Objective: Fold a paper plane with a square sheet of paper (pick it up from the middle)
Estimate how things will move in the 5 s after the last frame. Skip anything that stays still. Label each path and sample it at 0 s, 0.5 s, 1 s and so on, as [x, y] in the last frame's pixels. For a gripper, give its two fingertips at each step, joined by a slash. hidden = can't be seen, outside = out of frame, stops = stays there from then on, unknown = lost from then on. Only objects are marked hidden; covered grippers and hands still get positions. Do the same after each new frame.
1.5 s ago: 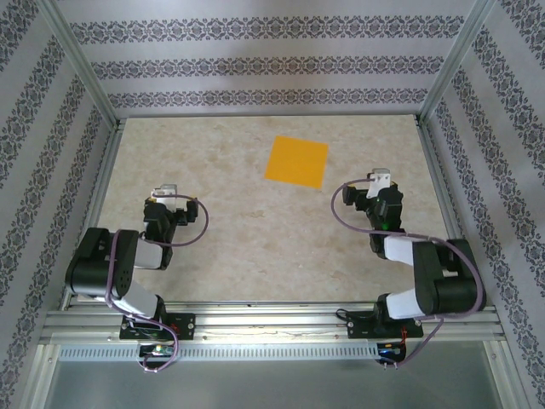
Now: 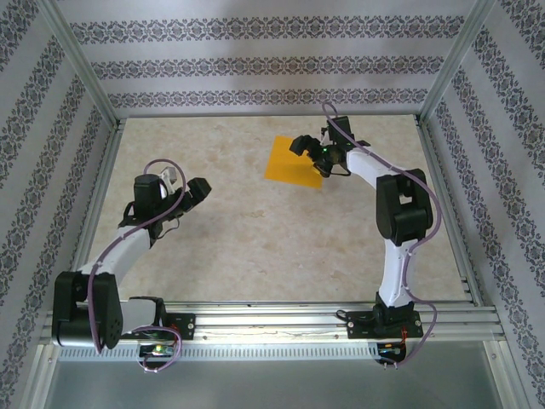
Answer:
orange paper sheet: [296, 161] [296, 162] [292, 177] [287, 195] [281, 211] [274, 222] [267, 232] stops
robot's left gripper: [193, 199]/[209, 186] [194, 203]/[212, 191] [193, 206]/[211, 194] [194, 214]/[213, 201] [194, 217]/[214, 203] [190, 213]/[211, 198] [204, 210]/[227, 197] [236, 205]/[260, 203] [258, 218]/[279, 223] [257, 224]/[278, 227] [255, 226]/[276, 230]
robot's right gripper: [293, 151]/[311, 167] [288, 165]/[308, 179] [282, 196]/[304, 205] [281, 218]/[302, 225] [279, 200]/[299, 210] [271, 218]/[293, 227] [264, 220]/[282, 236] [305, 193]/[323, 211] [345, 209]/[361, 230] [334, 210]/[352, 229] [328, 211]/[345, 229]

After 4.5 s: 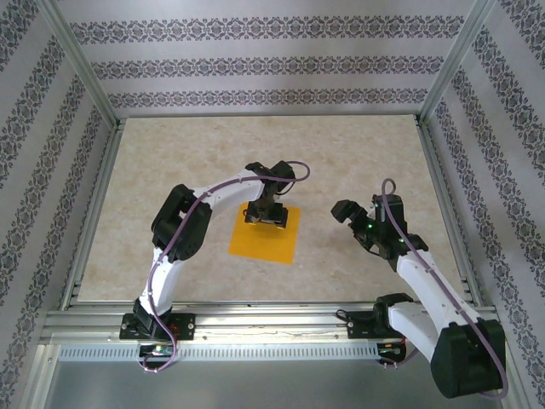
orange paper sheet: [265, 232] [265, 232] [265, 232] [265, 232] [266, 232] [266, 232] [272, 227] [282, 220] [293, 219] [289, 221] [282, 224]
robot's left gripper: [257, 224]/[278, 227] [255, 226]/[276, 230] [255, 227]/[277, 231] [255, 227]/[277, 231] [255, 228]/[276, 231] [257, 228]/[274, 230] [263, 225]/[274, 226] [280, 213]/[290, 213] [282, 216]/[291, 212] [276, 218]/[287, 214] [266, 224]/[279, 219]
robot's right gripper: [334, 210]/[352, 229] [328, 211]/[345, 229] [328, 212]/[345, 231] [328, 211]/[345, 230] [328, 211]/[345, 230] [325, 209]/[343, 227] [351, 203]/[367, 224] [348, 203]/[360, 224] [327, 206]/[341, 225] [311, 209]/[328, 225] [305, 211]/[322, 226]

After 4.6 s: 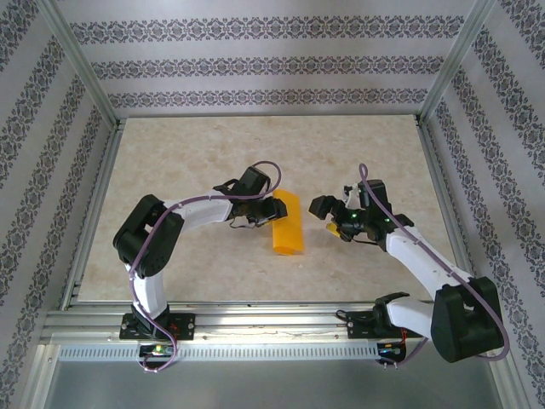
orange paper sheet: [287, 222] [280, 225] [273, 226] stops
robot's left gripper: [274, 220]/[284, 215] [263, 224]/[277, 220] [254, 224]/[268, 221] [254, 225]/[267, 222] stops
robot's right gripper: [309, 210]/[326, 226] [304, 210]/[322, 226] [299, 216]/[313, 227] [296, 219]/[309, 229] stops

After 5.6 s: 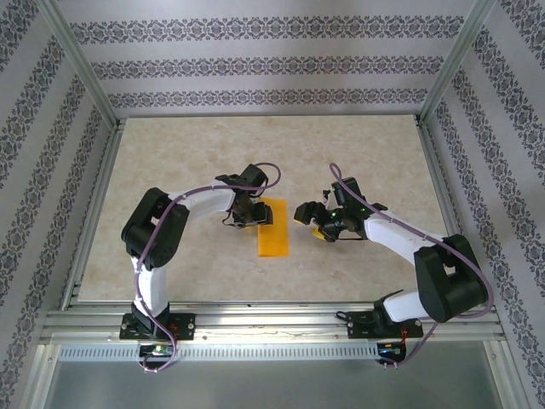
robot's right gripper: [295, 219]/[311, 231] [295, 219]/[311, 231] [296, 220]/[309, 230] [296, 221]/[308, 231] [296, 224]/[305, 230] [296, 224]/[305, 230] [297, 225]/[303, 230] [294, 231]/[294, 231] [282, 225]/[282, 225] stops

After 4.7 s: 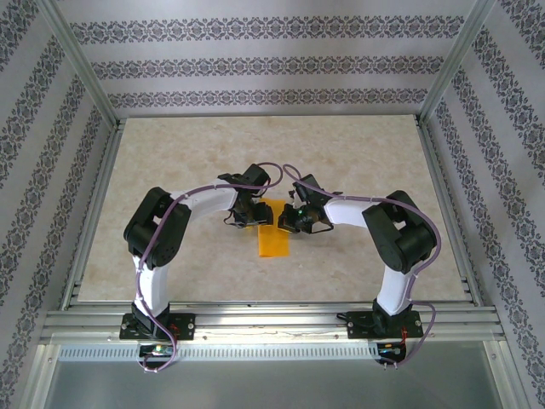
robot's left gripper: [252, 226]/[267, 225] [251, 218]/[260, 216] [267, 220]/[268, 220] [261, 230]/[262, 230] [262, 225]/[264, 224] [260, 238]/[262, 237] [267, 233]/[268, 232] [264, 242]/[266, 241] [265, 239]/[268, 237] [266, 250]/[269, 248] [259, 251]/[263, 250]

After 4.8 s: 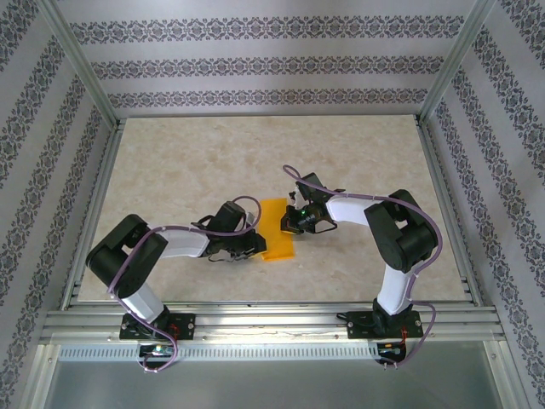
robot's left gripper: [263, 252]/[266, 250] [268, 246]/[273, 244] [268, 257]/[272, 255] [262, 264]/[267, 262] [264, 240]/[269, 239] [269, 222]/[273, 220] [265, 228]/[266, 228] [265, 222]/[266, 221] [263, 218]/[263, 218] [260, 214]/[260, 213] [257, 206]/[258, 206]

